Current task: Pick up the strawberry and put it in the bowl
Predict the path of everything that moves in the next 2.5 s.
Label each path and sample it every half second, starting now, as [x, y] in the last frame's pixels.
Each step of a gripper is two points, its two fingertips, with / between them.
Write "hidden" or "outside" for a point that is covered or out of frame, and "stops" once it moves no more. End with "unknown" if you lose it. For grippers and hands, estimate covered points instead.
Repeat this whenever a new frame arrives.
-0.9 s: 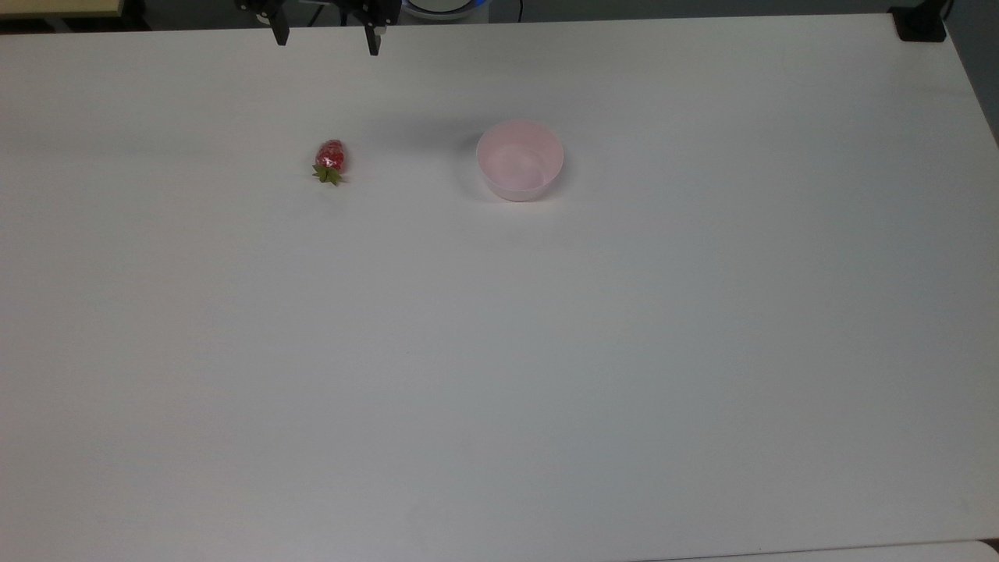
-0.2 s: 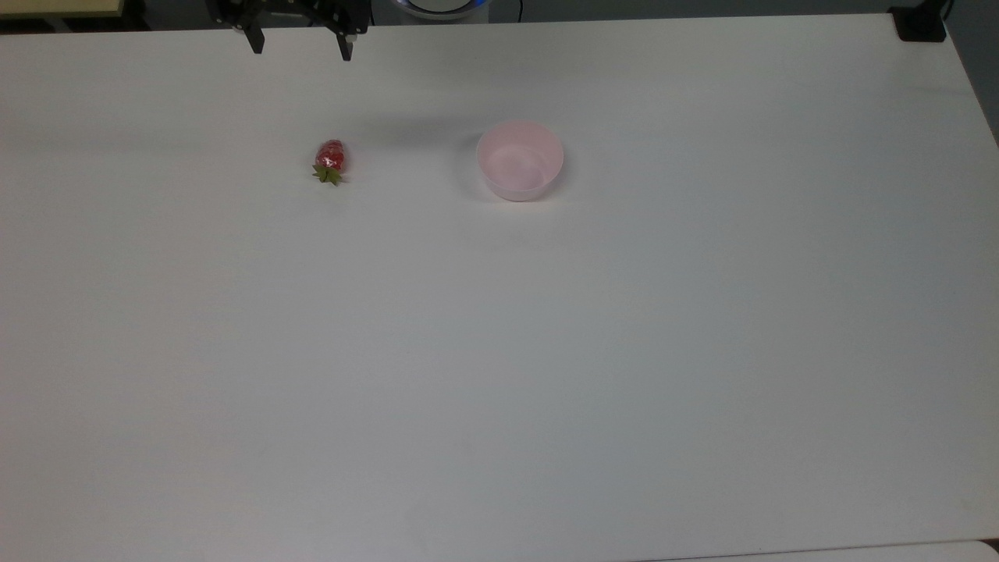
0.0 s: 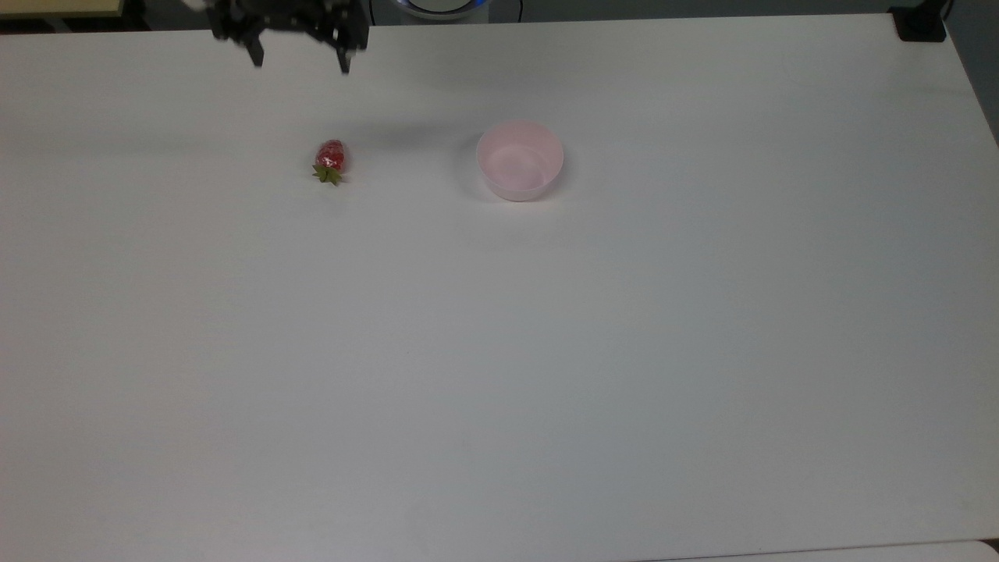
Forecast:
red strawberry: [329, 161] [329, 161] [328, 161] [325, 162] [335, 143] [501, 135]
black robot gripper: [258, 66]/[345, 73] [271, 126]/[347, 130] [291, 155]/[346, 157] [306, 165]/[341, 166] [320, 148]/[352, 148] [482, 141]/[515, 138]

